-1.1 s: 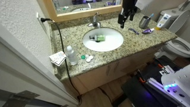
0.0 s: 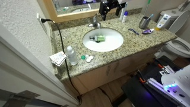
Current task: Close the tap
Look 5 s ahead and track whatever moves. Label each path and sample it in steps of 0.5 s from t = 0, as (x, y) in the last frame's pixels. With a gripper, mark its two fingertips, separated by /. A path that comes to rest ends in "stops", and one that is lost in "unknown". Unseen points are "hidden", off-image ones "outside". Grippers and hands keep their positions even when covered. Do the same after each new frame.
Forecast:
gripper: (116, 14)/(104, 18) (118, 15)/(108, 15) (116, 16)/(106, 16) (111, 10)/(101, 9) (110, 15)/(101, 15) (106, 15)/(98, 16) (103, 12)/(95, 11) (103, 12)/(94, 12) (103, 13)/(95, 13) (100, 15)/(94, 15) (99, 14)/(96, 14)

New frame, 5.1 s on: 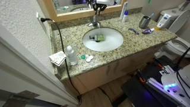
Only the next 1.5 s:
gripper: (99, 14)/(96, 14) (99, 19)/(97, 19) (100, 20)/(97, 21) (112, 18)/(104, 20)

